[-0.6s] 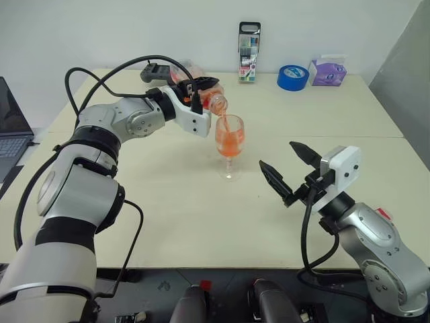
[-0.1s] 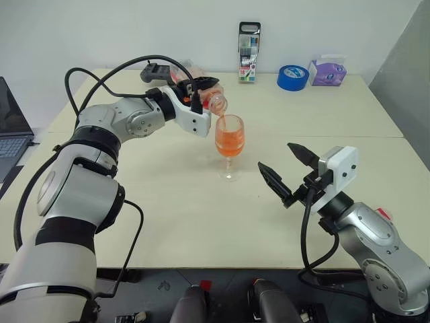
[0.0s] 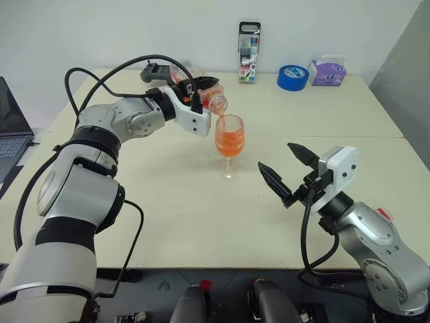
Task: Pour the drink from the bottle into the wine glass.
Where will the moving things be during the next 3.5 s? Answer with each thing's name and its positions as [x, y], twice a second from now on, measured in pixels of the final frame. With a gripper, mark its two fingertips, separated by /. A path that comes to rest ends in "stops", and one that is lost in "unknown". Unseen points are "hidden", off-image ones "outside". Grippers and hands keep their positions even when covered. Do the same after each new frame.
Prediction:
clear plastic bottle with orange drink: [197, 85] [163, 99] [134, 115] [130, 135] [130, 139] [131, 139] stops
left gripper: [219, 79]/[204, 98] [179, 89]/[156, 95] [146, 102]/[116, 98] [139, 121]/[111, 118] [138, 127]/[109, 122] [138, 127]/[108, 122] [137, 127]/[106, 121] [137, 124]/[106, 118]
right gripper: [258, 162]/[288, 143] [237, 146]/[264, 122] [218, 135]/[243, 108] [211, 143]/[234, 117] stops

